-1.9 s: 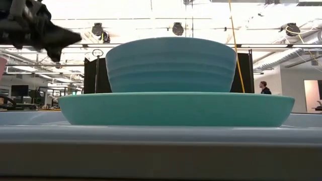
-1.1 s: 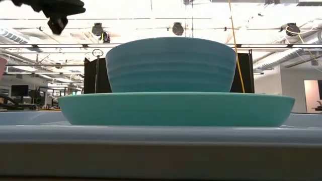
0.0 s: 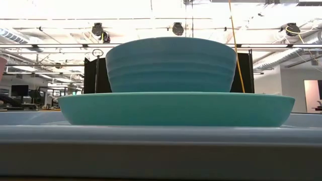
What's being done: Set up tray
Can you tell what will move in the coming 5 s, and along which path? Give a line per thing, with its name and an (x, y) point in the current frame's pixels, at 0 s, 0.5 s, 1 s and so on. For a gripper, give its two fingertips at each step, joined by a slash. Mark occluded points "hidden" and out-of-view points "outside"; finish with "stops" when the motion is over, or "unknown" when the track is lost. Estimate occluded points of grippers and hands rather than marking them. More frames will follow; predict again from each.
pink cup: (0, 83) (0, 83) (0, 83) (0, 83) (0, 83) (26, 49) (91, 30) (156, 28) (199, 34) (228, 50) (229, 71)
robot's left gripper: outside outside outside outside outside (18, 22)/(17, 22) (92, 6)/(92, 6) (151, 6)/(151, 6) (196, 9)/(196, 9) (225, 26)/(225, 26) (228, 54)/(229, 54)

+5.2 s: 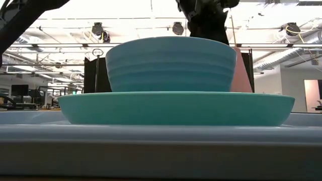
pink cup: (226, 79) (226, 85) (227, 87) (230, 88) (232, 88) (236, 89) (242, 89) (244, 90) stops
robot's left gripper: (228, 56)/(228, 56) (230, 65)/(230, 65) (231, 65)/(231, 65) (236, 62)/(237, 61) (235, 62)/(236, 62) (236, 62)/(237, 61) (236, 61)/(239, 60) (240, 59)/(242, 57) (241, 57)/(244, 55) (219, 19)/(221, 18) outside

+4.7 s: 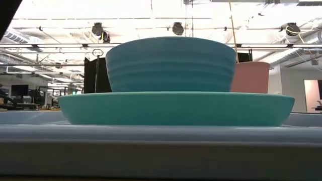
robot's left gripper: outside outside (116, 17)/(116, 18) (81, 61)/(80, 63) (66, 85)/(65, 87) (65, 93)/(63, 97) (57, 108)/(51, 115) (59, 112)/(54, 120) (67, 110)/(63, 119) (67, 118)/(65, 124) (67, 123)/(67, 123)

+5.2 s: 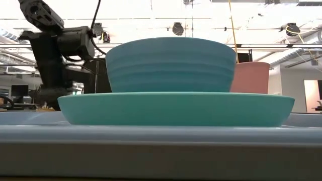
yellow cloth napkin: (59, 111) (58, 105) (57, 99) (52, 93) (40, 87) (24, 100) (23, 104) (21, 109) (20, 104) (27, 113) (30, 116)
robot's left gripper: (66, 117)/(65, 117) (71, 103)/(71, 103) (73, 92)/(73, 92) (65, 84)/(65, 84) (50, 74)/(50, 74) (19, 104)/(19, 104) outside outside outside outside (26, 112)/(25, 112)

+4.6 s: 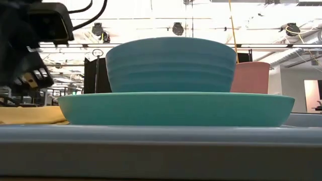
robot's left gripper: (4, 88)/outside (26, 111)/(25, 110) (22, 121)/(22, 121) (37, 115)/(37, 115) (41, 91)/(41, 91) (30, 110)/(30, 110) (29, 128)/(29, 128) (47, 124)/(47, 124) (54, 113)/(54, 113) (43, 110)/(43, 110) (42, 124)/(42, 124)

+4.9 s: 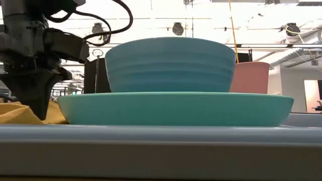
robot's left gripper: (41, 121)/(41, 121) (52, 126)/(52, 126) (66, 123)/(66, 123) (63, 120)/(63, 120) (56, 90)/(56, 90) (45, 121)/(45, 121) (7, 136)/(7, 136) (35, 133)/(34, 133) (34, 129)/(32, 128) (71, 53)/(69, 51) (76, 18)/(74, 16)

